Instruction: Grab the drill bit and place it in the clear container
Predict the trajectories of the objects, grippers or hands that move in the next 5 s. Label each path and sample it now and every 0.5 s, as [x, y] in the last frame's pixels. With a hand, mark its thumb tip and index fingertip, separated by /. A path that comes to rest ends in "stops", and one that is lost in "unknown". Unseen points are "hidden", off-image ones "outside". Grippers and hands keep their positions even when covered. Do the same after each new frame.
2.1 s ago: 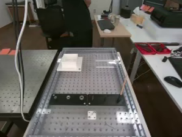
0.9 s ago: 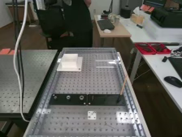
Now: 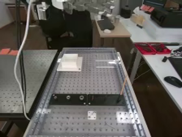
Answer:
white and grey robot hand: [95, 7]/[113, 3] [96, 16]/[114, 12] [95, 28]/[113, 23] [95, 49]/[114, 48] [95, 69]/[115, 73] [98, 79]/[112, 85] [100, 87]/[110, 89] [104, 92]/[112, 92] [105, 93]/[113, 93] [106, 94]/[113, 94] [106, 95]/[112, 95]
human hand in black glove on the left: outside outside [90, 3]/[95, 2] [91, 8]/[96, 8] [93, 13]/[97, 14] [94, 16]/[98, 18] [95, 19]/[99, 20] [96, 21]/[100, 22] [96, 22]/[101, 23] [97, 23]/[101, 23] [97, 23]/[101, 24]
bare human hand on the right: outside outside [96, 14]/[94, 19] [96, 18]/[95, 24] [97, 23]/[96, 29] [97, 25]/[96, 31] [97, 26]/[95, 32] stops

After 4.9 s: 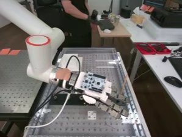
white and grey robot hand: [106, 95]/[113, 95] [107, 96]/[111, 96] [106, 96]/[109, 96] [106, 96]/[108, 96] [107, 95]/[109, 95] [109, 88]/[112, 88] [111, 66]/[114, 66] [107, 42]/[111, 42] [103, 33]/[105, 33] [101, 35]/[103, 35] [103, 44]/[105, 44]
human hand in black glove on the left: [97, 23]/[101, 24] [98, 24]/[101, 25] [98, 24]/[101, 25] [98, 24]/[101, 25] [98, 23]/[102, 24] [98, 17]/[102, 18] [98, 8]/[102, 8] [97, 4]/[101, 3] [96, 4]/[100, 3] [97, 7]/[101, 6] [98, 11]/[102, 11]

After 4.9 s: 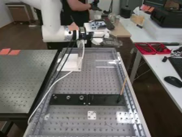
white and grey robot hand: [102, 42]/[105, 42] [106, 53]/[108, 53] [104, 59]/[108, 59] [102, 54]/[112, 54] [99, 41]/[113, 39] [99, 31]/[114, 27] [99, 27]/[115, 23] [99, 26]/[116, 21] [99, 25]/[116, 20] [98, 24]/[116, 19] [98, 23]/[116, 18]
human hand in black glove on the left: [98, 10]/[102, 10] [98, 15]/[102, 16] [98, 15]/[102, 16] [95, 10]/[100, 11] [93, 4]/[97, 5] outside outside outside outside outside outside
bare human hand on the right: outside [97, 26]/[96, 32] [97, 26]/[96, 32] [99, 25]/[102, 26] [100, 24]/[106, 24] outside outside outside outside outside outside

